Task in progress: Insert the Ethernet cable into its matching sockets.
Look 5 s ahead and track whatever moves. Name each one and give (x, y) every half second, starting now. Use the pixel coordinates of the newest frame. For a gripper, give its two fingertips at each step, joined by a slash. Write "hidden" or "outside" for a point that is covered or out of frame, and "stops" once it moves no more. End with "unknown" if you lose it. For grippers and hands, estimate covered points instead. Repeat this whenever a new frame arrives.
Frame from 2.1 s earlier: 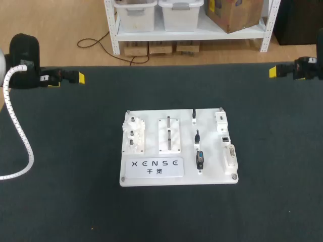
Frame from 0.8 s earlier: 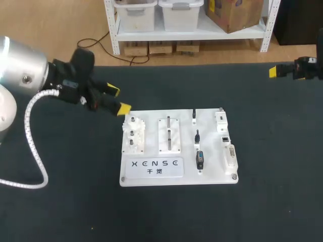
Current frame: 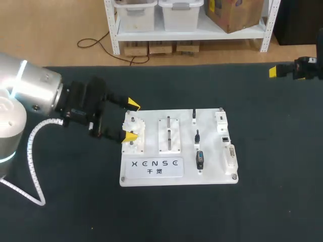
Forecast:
black Ethernet plug: (197, 137) (197, 137) (197, 137) (197, 137) (197, 137) (197, 137) (197, 137) (197, 137) (199, 135) (212, 129) (225, 129)
robot's left gripper: (138, 110)/(136, 136) (142, 119)/(142, 146) (146, 119)/(146, 144) stops
robot's right gripper: (271, 75)/(294, 76) (271, 75)/(294, 77) (271, 75)/(294, 77) (232, 94)/(255, 94) (195, 115)/(223, 114) (186, 136)/(216, 133) (187, 138)/(209, 134) (194, 137)/(202, 136) (196, 134)/(200, 134) (210, 129)/(214, 129) (225, 129)/(229, 129)

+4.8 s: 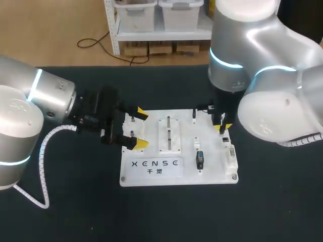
black Ethernet plug: (223, 128) (228, 131) stops
robot's right gripper: (221, 128)/(225, 128) (225, 131)/(229, 130) (225, 133)/(229, 132) (224, 132)/(229, 132) (225, 133)/(229, 132) (226, 135)/(230, 134) (224, 133)/(229, 132) (224, 132)/(228, 132) (224, 132)/(228, 131) (227, 136)/(231, 135) (225, 132)/(229, 132)

